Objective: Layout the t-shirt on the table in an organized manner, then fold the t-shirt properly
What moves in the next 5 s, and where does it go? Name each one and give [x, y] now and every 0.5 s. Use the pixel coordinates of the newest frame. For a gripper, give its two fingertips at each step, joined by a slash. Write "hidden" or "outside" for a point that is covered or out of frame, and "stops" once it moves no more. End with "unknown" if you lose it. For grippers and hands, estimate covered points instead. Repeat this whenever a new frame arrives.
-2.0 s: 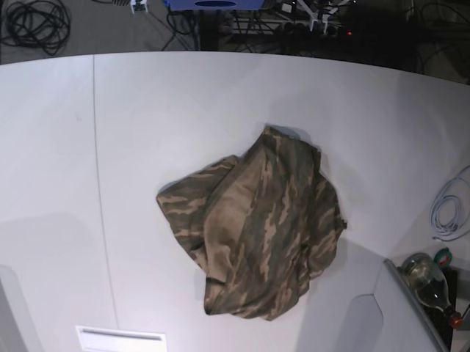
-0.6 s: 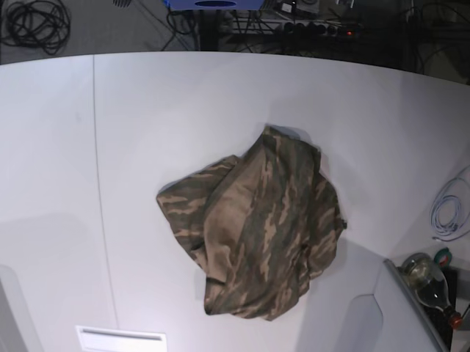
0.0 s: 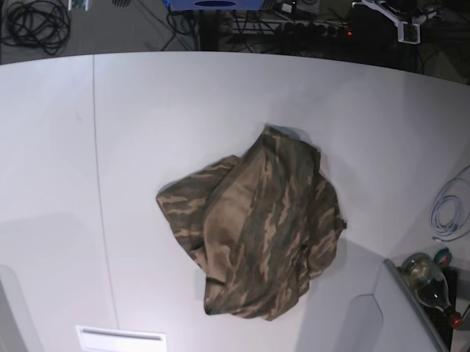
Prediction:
camouflage t-shirt: [257, 224] [257, 224] [257, 224] [257, 225] [253, 225] [242, 223] [242, 223] [242, 223] [242, 223] [226, 249] [210, 275]
robot's left gripper: [392, 45]/[392, 45] [413, 118]/[413, 118] [446, 95]/[434, 101] [465, 93]/[454, 99] [436, 107]/[424, 111] [350, 154]/[334, 152] [317, 183]/[291, 187] [318, 183]/[294, 195] [302, 200]/[287, 211] [317, 208]/[316, 208] outside
robot's right gripper: outside [191, 119]/[183, 121] [291, 117]/[257, 141] [277, 135]/[255, 146] [223, 172]/[221, 172] [157, 193]/[156, 194] [155, 190]/[153, 191] [156, 192]/[154, 193] [155, 191]/[154, 191] [147, 168]/[146, 168] [99, 296]/[97, 296]

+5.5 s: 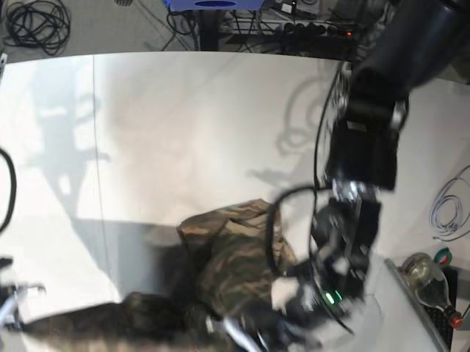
camouflage t-shirt: [195, 301] [194, 277] [193, 254] [191, 242] [182, 239] [176, 237] [181, 241] [190, 249] [193, 252] stops
robot's left gripper: outside [200, 191]/[199, 190] [208, 161]/[208, 160] [211, 158]/[185, 144] [309, 183]/[263, 174] [400, 137]/[360, 143] [392, 133]/[352, 138] [356, 155]/[313, 152] [356, 135]/[313, 132] [350, 138]/[314, 135] [333, 134]/[333, 134]
robot's right gripper: [19, 343]/[18, 343] [21, 188]/[21, 188] [83, 228]/[83, 228] [129, 200]/[129, 200] [116, 200]/[116, 201] [240, 156]/[206, 182] [181, 202]/[180, 203] [145, 330]/[143, 331] [119, 331]/[99, 336] [193, 213]/[166, 237] [202, 198]/[176, 215]

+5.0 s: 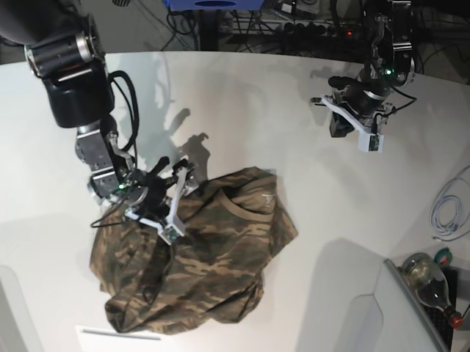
camouflage t-shirt: [192, 253] [190, 233] [198, 208] [200, 203] [200, 203] [200, 203] [199, 203] [196, 202] [196, 208] [198, 208] [197, 188]
robot's left gripper: [333, 134]/[333, 134] [334, 130]/[334, 130] [342, 134]/[342, 134] [384, 117]/[384, 117] [386, 113]/[386, 113] [373, 122]/[373, 122] [377, 121]/[377, 121] [376, 119]/[376, 119] [321, 114]/[321, 114] [236, 151]/[236, 151] [253, 136]/[253, 136]
robot's right gripper: [202, 198]/[176, 215] [191, 167]/[190, 168] [233, 120]/[201, 149] [204, 148]/[168, 160] [214, 141]/[207, 144] [204, 216]/[203, 216] [205, 135]/[176, 135] [224, 146]/[223, 146] [232, 250]/[231, 251] [158, 261]/[157, 261] [113, 250]/[112, 250]

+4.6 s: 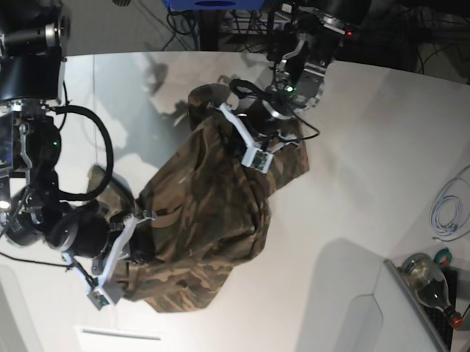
camouflage t-shirt: [198, 208] [197, 183] [201, 170] [202, 169] [208, 172] [209, 181] [184, 192] [178, 186] [180, 180] stops
robot's left gripper: [230, 154]/[230, 154] [260, 121]/[260, 121] [289, 122]/[289, 122] [338, 99]/[301, 101] [301, 97]/[300, 97] [337, 213]/[336, 213] [102, 317]/[100, 316] [102, 286]/[78, 267] [188, 318]/[141, 310] [401, 169]/[367, 181] [410, 124]/[395, 131]
robot's right gripper: [151, 260]/[150, 261] [108, 247]/[107, 247] [113, 217]/[112, 218] [115, 205]/[114, 205] [115, 201]/[114, 201] [162, 142]/[161, 143] [260, 88]/[259, 88] [257, 65]/[257, 66] [240, 86]/[217, 108] [179, 173]/[148, 187] [235, 186]/[211, 220]

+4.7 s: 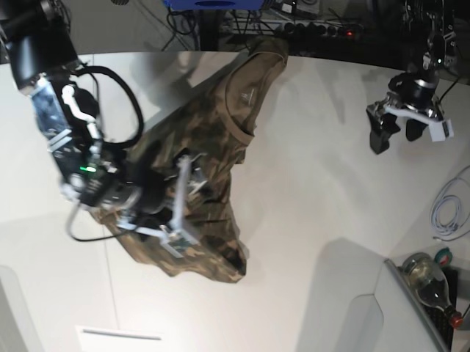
camouflage t-shirt: [180, 180] [183, 178] [186, 176] [181, 173] [170, 170] [163, 168] [158, 173] [156, 183] stops
robot's left gripper: [408, 139]/[377, 150] [408, 120]/[393, 128] [406, 121]/[391, 128] [381, 124]/[364, 130] [274, 199]/[254, 198] [190, 209]/[169, 206] [231, 210]/[209, 203] [262, 226]/[239, 222] [360, 187]/[338, 190] [401, 133]/[382, 139] [339, 143]/[317, 142]
robot's right gripper: [213, 198]/[184, 221] [232, 178]/[209, 214] [208, 182]/[208, 183] [188, 180]/[186, 183] [187, 172]/[185, 174] [158, 169]/[156, 171] [114, 173]/[112, 175] [54, 174]/[52, 174] [95, 154]/[60, 168] [137, 116]/[101, 121] [106, 119]/[104, 119]

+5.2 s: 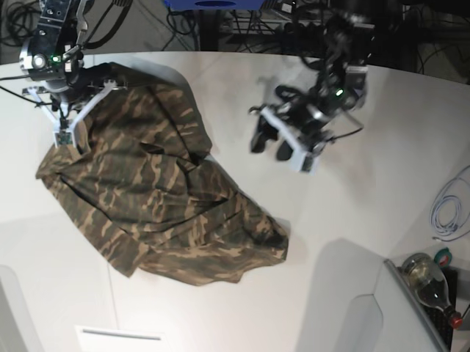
camouflage t-shirt: [152, 185] [123, 199] [112, 207] [111, 206] [109, 205] [109, 205] [109, 205] [110, 204] [116, 196] [120, 184] [111, 179]
robot's left gripper: [276, 156]/[255, 149] [202, 222]/[181, 217] [147, 256]/[126, 251] [158, 176]/[157, 176] [317, 156]/[316, 156] [343, 139]/[342, 139] [343, 138]/[343, 138] [342, 138]/[341, 138] [341, 139]/[341, 139] [232, 174]/[232, 174] [173, 235]/[173, 235]
robot's right gripper: [86, 114]/[84, 114] [84, 107]/[83, 107] [68, 112]/[67, 112] [63, 111]/[61, 112] [69, 112]/[41, 110] [169, 130]/[140, 146] [153, 133]/[126, 146] [159, 125]/[136, 135] [150, 132]/[149, 133] [150, 87]/[149, 88] [112, 69]/[111, 70]

